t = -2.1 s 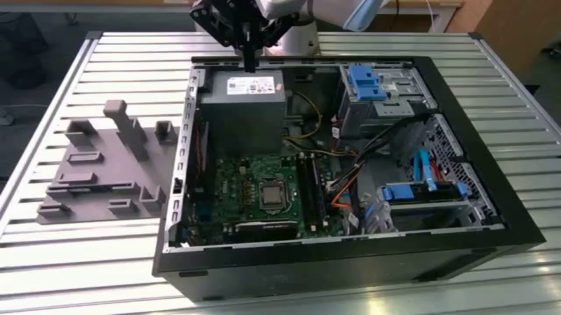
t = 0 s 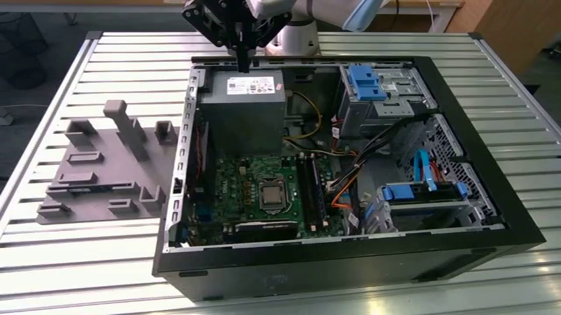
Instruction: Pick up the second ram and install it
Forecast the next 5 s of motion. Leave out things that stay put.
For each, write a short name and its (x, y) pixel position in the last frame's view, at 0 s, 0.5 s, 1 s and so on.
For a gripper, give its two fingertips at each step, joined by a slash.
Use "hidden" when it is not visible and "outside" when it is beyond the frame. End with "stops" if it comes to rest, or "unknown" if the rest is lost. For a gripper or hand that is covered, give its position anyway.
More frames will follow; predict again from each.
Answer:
robot gripper: (240, 72)/(246, 72) (240, 72)/(246, 72) (239, 72)/(245, 72) (237, 72)/(243, 72) (235, 72)/(241, 72) (233, 72)/(239, 72) (231, 72)/(237, 72) (228, 73)/(234, 72) (226, 73)/(232, 72) stops

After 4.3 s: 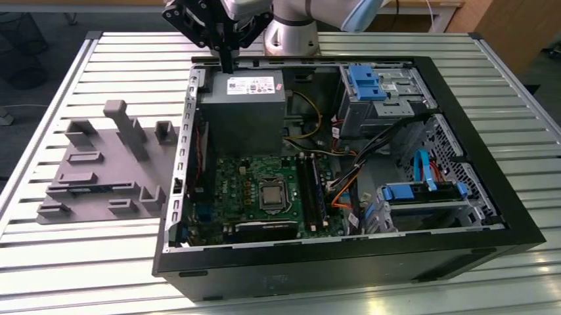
robot gripper: (225, 73)/(231, 73) (223, 73)/(229, 73) (221, 73)/(227, 73) (219, 73)/(225, 73) (217, 74)/(223, 73) (213, 74)/(219, 73) (210, 74)/(216, 74) (206, 74)/(212, 74) (202, 74)/(209, 74) (200, 75)/(206, 74) (197, 76)/(203, 75)

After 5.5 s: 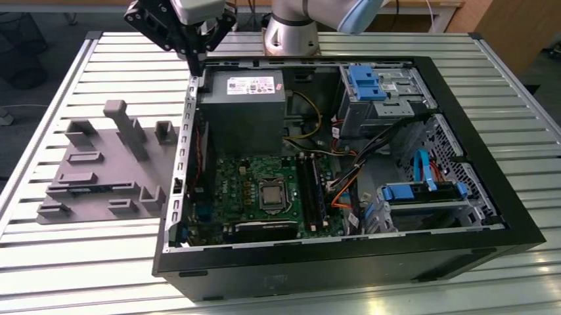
robot gripper: (194, 76)/(200, 75) (191, 76)/(197, 76) (188, 77)/(194, 76) (184, 77)/(190, 77) (181, 78)/(188, 77) (179, 78)/(185, 78) (176, 78)/(182, 78) (172, 80)/(178, 79) (166, 83)/(172, 83) (162, 86)/(168, 86) (158, 89)/(164, 89)

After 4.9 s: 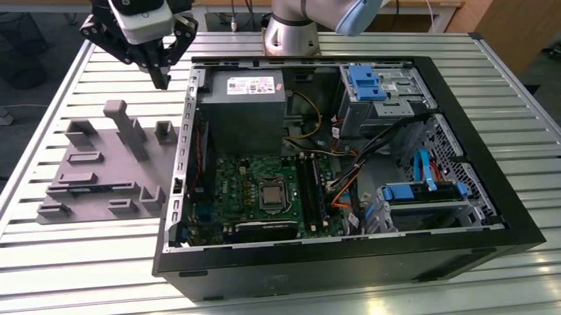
robot gripper: (159, 88)/(165, 88) (155, 91)/(161, 91) (150, 92)/(156, 92) (143, 92)/(149, 93) (135, 93)/(141, 94) (131, 94)/(137, 95) (126, 96)/(132, 97) (122, 98)/(128, 99) (117, 99)/(124, 100) (111, 101)/(118, 102) (105, 103)/(111, 103)

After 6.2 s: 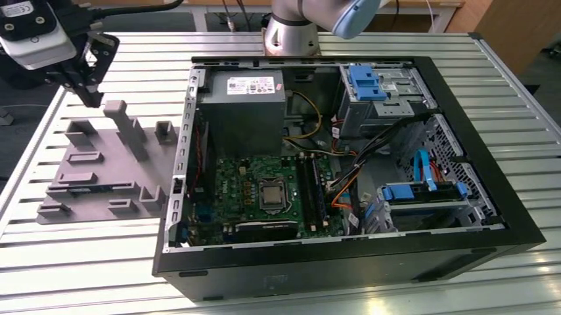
robot gripper: (89, 107)/(96, 107) (83, 108)/(90, 108) (80, 109)/(87, 109) (76, 109)/(83, 109) (70, 111)/(77, 111) (62, 111)/(69, 111) (60, 112)/(67, 112) (56, 112)/(63, 112) (48, 113)/(55, 113) (42, 114)/(49, 114) (36, 116)/(43, 116)

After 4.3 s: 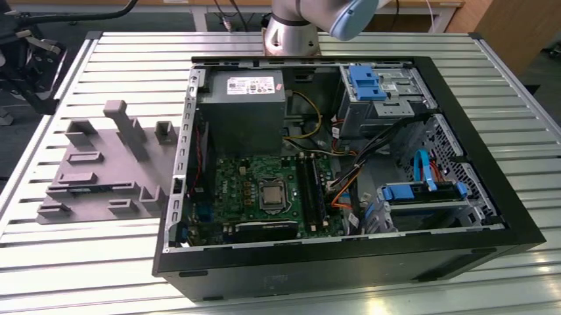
robot gripper: (44, 114)/(51, 114) (38, 115)/(45, 116) (33, 117)/(40, 118) (27, 120)/(34, 121) (26, 121)/(33, 122) (24, 122)/(31, 123) (22, 123)/(29, 124) stops

